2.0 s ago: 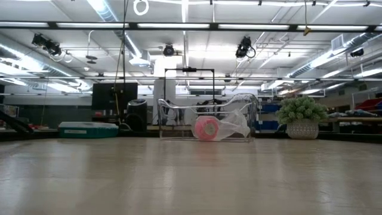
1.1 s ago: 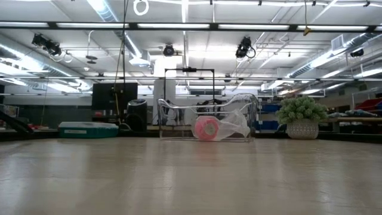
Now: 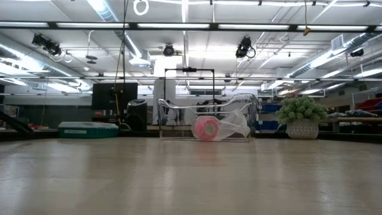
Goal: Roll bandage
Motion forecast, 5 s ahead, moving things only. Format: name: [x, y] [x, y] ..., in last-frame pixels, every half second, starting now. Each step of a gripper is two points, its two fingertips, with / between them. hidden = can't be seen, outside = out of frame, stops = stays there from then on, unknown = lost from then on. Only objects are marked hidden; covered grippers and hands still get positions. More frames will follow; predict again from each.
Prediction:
green bandage roll: hidden hidden [294, 32] [245, 74] [209, 99] [207, 102] [203, 102] [177, 117] [172, 124] [168, 122] [167, 118]
robot's left gripper: outside outside [272, 25]/[273, 25] [235, 71]/[235, 70] [206, 92]/[206, 92] [205, 97]/[205, 97] [197, 96]/[197, 96] [180, 109]/[180, 110] [169, 122]/[168, 122] [173, 121]/[168, 122] [178, 105]/[171, 104]
robot's right gripper: outside outside [331, 9]/[331, 10] [302, 55]/[302, 55] [261, 96]/[261, 96] [257, 76]/[257, 76] [280, 44]/[280, 44] [279, 74]/[279, 74] [277, 74]/[276, 75] [275, 67]/[275, 69] [274, 64]/[273, 66]

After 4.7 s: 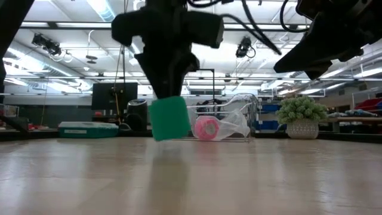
green bandage roll: [169, 118] [165, 118] [185, 117] [201, 117] [204, 124] [207, 131] stops
robot's left gripper: [173, 109]/[166, 109] [170, 109]/[161, 107] [189, 106]/[183, 104] [203, 103]/[201, 102] [216, 96]/[216, 94] [196, 100]/[193, 99] [182, 115]/[178, 118] [181, 118]/[177, 122] [198, 73]/[196, 76] [203, 73]/[204, 76] [205, 97]/[207, 97]
robot's right gripper: [275, 67]/[275, 69] [274, 63]/[273, 65] [240, 68]/[240, 70] [212, 81]/[212, 82] [220, 103]/[220, 103] [219, 98]/[219, 98] [218, 106]/[218, 106] [212, 120]/[212, 120] [220, 63]/[220, 64] [242, 56]/[243, 56] [243, 66]/[244, 67]

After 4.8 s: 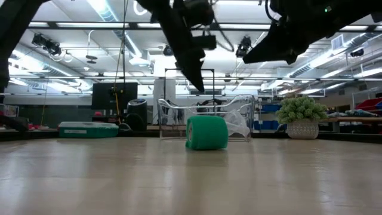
clear plastic bag: [221, 125] [221, 125] [217, 125] [213, 125] stops
clear plastic bin: [206, 119] [206, 119] [204, 119] [202, 119] stops
robot's left gripper: [202, 90]/[203, 91] [209, 111]/[212, 112] [208, 126]/[211, 128] [205, 129]/[205, 129] [214, 103]/[214, 103] [224, 98]/[223, 100] [217, 103]/[217, 109] [220, 107]/[219, 110] [219, 112]/[218, 114] [219, 111]/[219, 114] [222, 111]/[222, 111]

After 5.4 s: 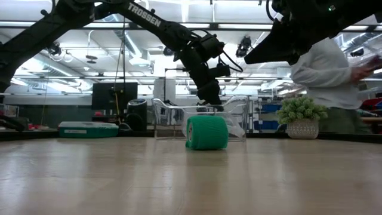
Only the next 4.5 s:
green bandage roll: [207, 133] [207, 133] [207, 133] [207, 133] [209, 133] [212, 133] [214, 133] stops
pink bandage roll: hidden hidden [198, 121] [200, 110] [201, 100] [200, 96] [199, 91] [193, 89] [193, 86] [204, 79]
clear plastic bag: [214, 125] [216, 123] [211, 108] [207, 86] [204, 72] [201, 63] [198, 54] [195, 51] [196, 49] [205, 44]
robot's left gripper: [223, 111]/[223, 111] [227, 105]/[227, 105] [220, 75]/[220, 75] [215, 46]/[215, 46] [204, 31]/[204, 31] [204, 18]/[204, 18] outside outside outside outside
robot's right gripper: [245, 60]/[245, 61] [245, 60]/[245, 61] [249, 67]/[250, 67] [256, 48]/[255, 50] [232, 40]/[233, 40] [260, 16]/[260, 16] [256, 68]/[255, 69] [268, 73]/[267, 75] [249, 37]/[247, 41] [241, 37]/[240, 40]

